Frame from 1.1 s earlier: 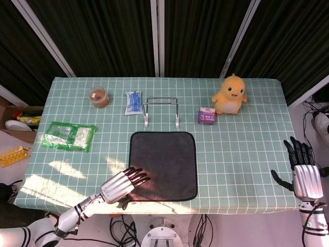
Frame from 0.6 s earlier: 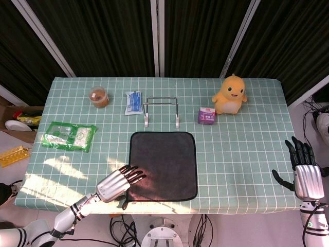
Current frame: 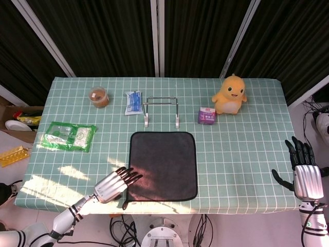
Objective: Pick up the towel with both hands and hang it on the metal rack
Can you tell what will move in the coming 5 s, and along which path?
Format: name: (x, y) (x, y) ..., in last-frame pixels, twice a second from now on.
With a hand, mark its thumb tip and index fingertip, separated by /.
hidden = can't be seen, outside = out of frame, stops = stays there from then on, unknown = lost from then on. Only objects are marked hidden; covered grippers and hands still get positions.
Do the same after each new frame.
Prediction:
grey and blue towel: (163, 166) (163, 166) (163, 166) (163, 166) (164, 165) (164, 163) (165, 161) (166, 159) (166, 159) (166, 158) (167, 153)
left robot hand: (123, 196)/(142, 176) (131, 196)/(149, 180) (137, 195)/(152, 180) (138, 191)/(144, 185) (141, 186)/(147, 185) (145, 177)/(151, 178) (147, 168)/(152, 169) (147, 163)/(153, 163) (146, 160)/(151, 161) (144, 159)/(150, 159) (139, 156)/(143, 154)
right robot hand: (273, 169)/(286, 140) (274, 170)/(287, 140) (273, 170)/(286, 140) (272, 170)/(285, 140) (255, 179)/(259, 149) (226, 191)/(220, 163) (205, 199)/(195, 172) (194, 197)/(185, 172) (191, 193)/(184, 178) (193, 188)/(189, 179) (200, 177)/(198, 170)

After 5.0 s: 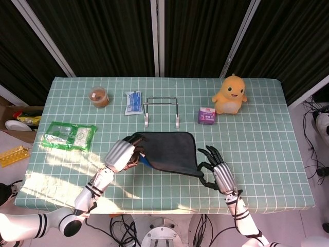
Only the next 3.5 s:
grey and blue towel: (167, 153) (171, 147) (173, 130) (163, 114) (160, 104) (160, 103) (160, 113) (160, 113)
left robot hand: (139, 156)/(143, 154) (137, 144)/(141, 138) (136, 116)/(140, 110) (126, 95)/(130, 89) (123, 87)/(125, 79) (125, 81)/(122, 70) (124, 84)/(111, 64) (99, 108)/(88, 79)
right robot hand: (200, 177)/(198, 170) (210, 153)/(208, 147) (208, 122)/(205, 116) (195, 99)/(193, 93) (188, 83)/(188, 75) (189, 79)/(193, 67) (195, 88)/(207, 61) (236, 120)/(245, 87)

